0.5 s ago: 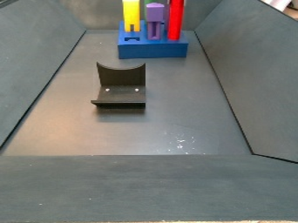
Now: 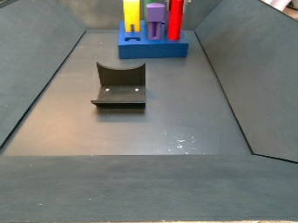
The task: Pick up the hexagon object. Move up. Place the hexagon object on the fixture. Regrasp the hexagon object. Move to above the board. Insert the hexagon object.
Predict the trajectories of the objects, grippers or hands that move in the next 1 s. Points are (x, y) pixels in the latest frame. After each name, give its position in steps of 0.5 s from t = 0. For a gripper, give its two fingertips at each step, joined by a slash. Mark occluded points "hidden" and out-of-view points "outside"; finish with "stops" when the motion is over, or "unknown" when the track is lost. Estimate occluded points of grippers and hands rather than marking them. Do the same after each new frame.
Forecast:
gripper: (170, 10)/(181, 11) (167, 16)/(178, 17) (165, 15)/(176, 17)

